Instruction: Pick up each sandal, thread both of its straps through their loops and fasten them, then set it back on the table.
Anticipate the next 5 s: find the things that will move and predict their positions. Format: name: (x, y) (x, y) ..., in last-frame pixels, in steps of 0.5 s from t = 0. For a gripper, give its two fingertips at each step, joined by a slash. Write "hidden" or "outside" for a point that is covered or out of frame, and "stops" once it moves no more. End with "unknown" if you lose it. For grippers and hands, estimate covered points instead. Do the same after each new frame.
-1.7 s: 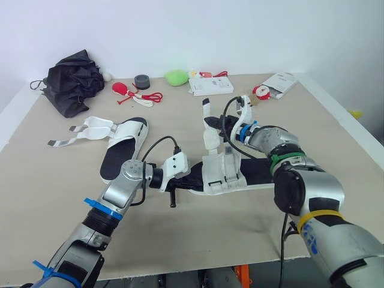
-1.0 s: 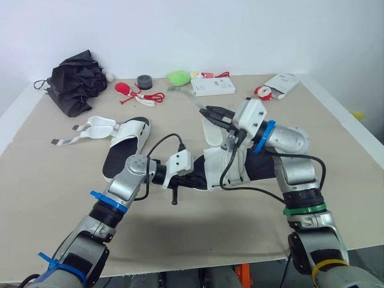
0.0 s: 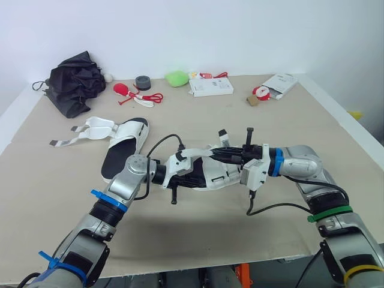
right gripper: (209, 156)/(210, 151) (221, 181)/(220, 164) (232, 207)/(231, 178) (219, 214)/(221, 186) (212, 204)/(217, 187) (210, 201)/(213, 196) (216, 165)/(218, 162) (215, 155)/(216, 154) (215, 156)/(217, 154) (218, 163)/(220, 161) (217, 164)/(218, 163)

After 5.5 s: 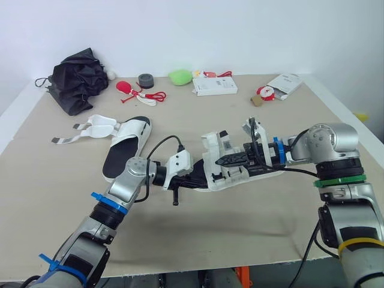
black and white sandal: (238, 166) (238, 166) (238, 166) (238, 166) (238, 166) (238, 167) (236, 166) (235, 165) (234, 164) (233, 164) (242, 195)
right gripper: (215, 163)/(217, 161) (216, 161)/(218, 159) (217, 167)/(219, 165) (218, 170)/(219, 168) (225, 178)/(226, 171) (235, 188)/(235, 174) (228, 194)/(232, 181) (220, 194)/(227, 186) (220, 192)/(224, 187) (220, 190)/(222, 188) (212, 180)/(214, 178)

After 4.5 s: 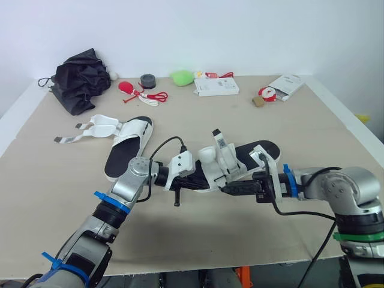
black and white sandal: (233, 164) (242, 195) (249, 220) (252, 211) (257, 187) (256, 188) (259, 188) (256, 186) (255, 187) (252, 193) (245, 199)
left gripper: (210, 188)/(210, 185) (210, 187)/(210, 184) (210, 186)/(210, 183) (210, 186)/(210, 183) (211, 184)/(211, 181) (215, 173)/(215, 170) (217, 188)/(217, 185) (218, 181)/(218, 178) (216, 165)/(216, 163) (214, 155)/(214, 153) (215, 173)/(216, 171)
right gripper: (220, 190)/(222, 188) (212, 180)/(214, 178) (210, 171)/(212, 169) (229, 167)/(230, 165) (238, 169)/(239, 166) (234, 175)/(236, 172) (235, 170)/(237, 167) (232, 168)/(234, 166) (230, 172)/(232, 170) (233, 186)/(235, 183) (237, 199)/(238, 196)

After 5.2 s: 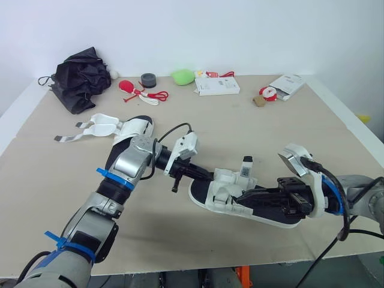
black and white sandal: (244, 198) (245, 197) (247, 195) (251, 191) (249, 191) (249, 189) (249, 190) (249, 192) (247, 192) (248, 191) (246, 187)
left gripper: (214, 179)/(215, 177) (211, 185)/(211, 183) (209, 191)/(209, 188) (211, 192)/(212, 190) (211, 191)/(212, 189) (211, 191)/(212, 188) (214, 184)/(214, 182) (220, 165)/(220, 162) (185, 182)/(185, 179) (181, 185)/(181, 183) (182, 183)/(182, 180)
right gripper: (235, 201)/(237, 199) (236, 197)/(237, 195) (234, 190)/(236, 188) (225, 170)/(227, 168) (220, 168)/(222, 166) (223, 158)/(224, 156) (240, 148)/(244, 145) (267, 169)/(274, 156) (254, 213)/(258, 192) (244, 212)/(250, 192) (240, 199)/(245, 188)

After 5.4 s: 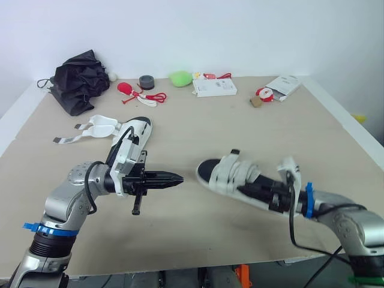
black and white sandal: (245, 184) (262, 170) (279, 156) (293, 145) stops
black and white sandal: (123, 145) (123, 145) (123, 145) (123, 145) (123, 145) (123, 145) (124, 144) (124, 144) (152, 151) (179, 173) (183, 177)
left gripper: (184, 181)/(184, 178) (185, 169)/(184, 166) (186, 157)/(185, 154) (183, 146)/(182, 143) (159, 147)/(158, 145) (155, 144)/(154, 141) (151, 140)/(149, 138) (147, 137)/(145, 135) (172, 150)/(170, 148) (189, 186)/(189, 184) (195, 193)/(194, 191)
right gripper: (237, 188)/(241, 185) (253, 171)/(256, 167) (269, 153)/(271, 148) (277, 149)/(286, 145) (212, 182)/(222, 167) (210, 180)/(220, 165) (208, 177)/(219, 162) (205, 175)/(217, 160) (216, 171)/(225, 158) (231, 177)/(232, 174) (218, 182)/(219, 180)

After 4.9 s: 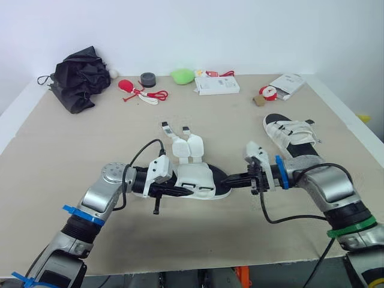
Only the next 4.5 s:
left gripper: (194, 193)/(193, 191) (199, 192)/(198, 190) (198, 191)/(197, 190) (194, 188)/(184, 168) (188, 160)/(180, 151) (184, 140)/(179, 138) (185, 133)/(181, 131) (190, 134)/(186, 131) (196, 139)/(194, 137) (203, 167)/(203, 164)
right gripper: (220, 183)/(221, 181) (211, 179)/(211, 177) stops

